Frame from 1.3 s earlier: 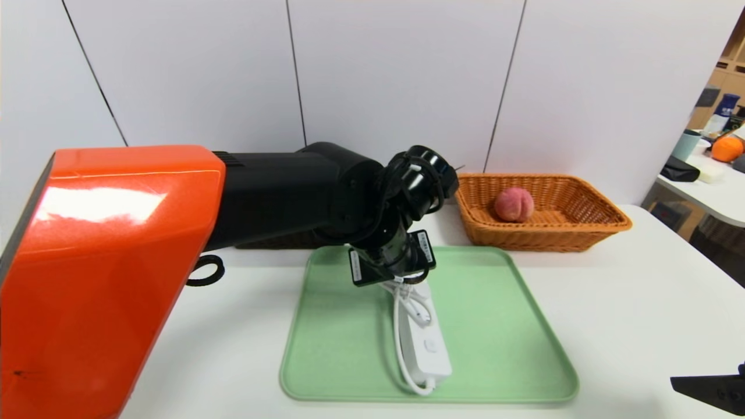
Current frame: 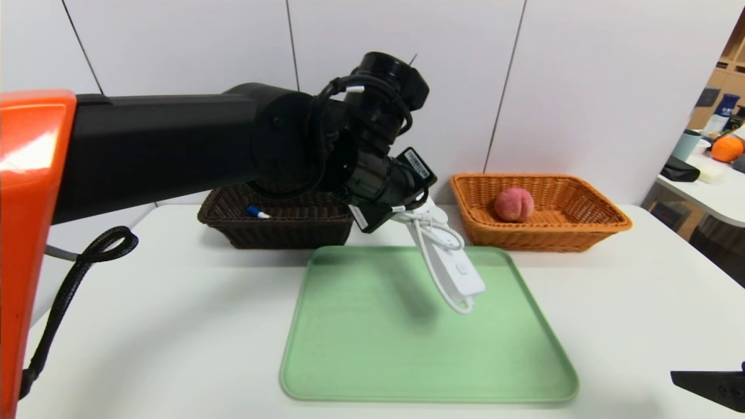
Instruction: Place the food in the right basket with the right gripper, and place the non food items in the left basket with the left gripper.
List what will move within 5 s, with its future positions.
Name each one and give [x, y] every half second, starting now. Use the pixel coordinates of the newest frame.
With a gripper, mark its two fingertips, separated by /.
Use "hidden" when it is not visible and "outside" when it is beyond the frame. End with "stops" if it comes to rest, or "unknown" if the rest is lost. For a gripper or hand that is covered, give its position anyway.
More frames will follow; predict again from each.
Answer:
white power strip: [443, 250] [394, 218] [345, 186] [304, 164] [301, 181] [296, 192] [289, 203] stops
robot's left gripper: [411, 203]/[412, 202] [377, 153]/[378, 151] [301, 131]/[302, 129] [274, 145]/[274, 144] [269, 164]/[270, 162] [270, 176]/[271, 172] [267, 185]/[272, 155] [261, 159]/[280, 116] [208, 115]/[261, 102] [181, 108]/[244, 119] [97, 129]/[181, 140]
robot's right gripper: [688, 378]/outside [692, 385]/outside [696, 387]/outside [695, 373]/outside [697, 370]/outside [693, 372]/outside [691, 373]/outside [696, 343]/outside [703, 318]/outside [697, 278]/outside [728, 272]/outside

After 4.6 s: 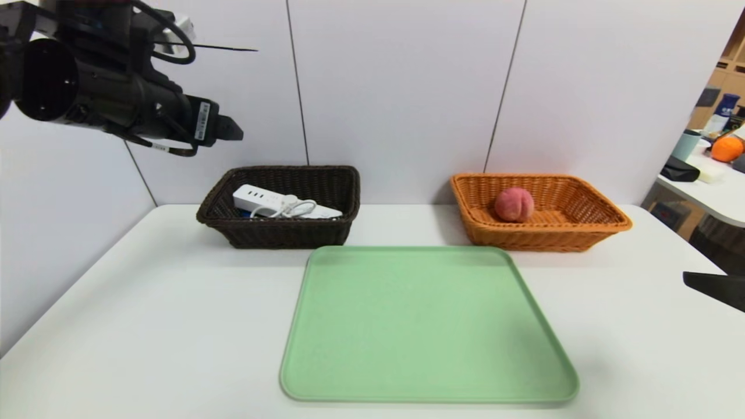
robot's left gripper: [174, 117]/[239, 129] [59, 126]/[152, 134] outside outside outside outside outside outside stops
robot's right gripper: [701, 276]/outside [739, 273]/outside outside stops

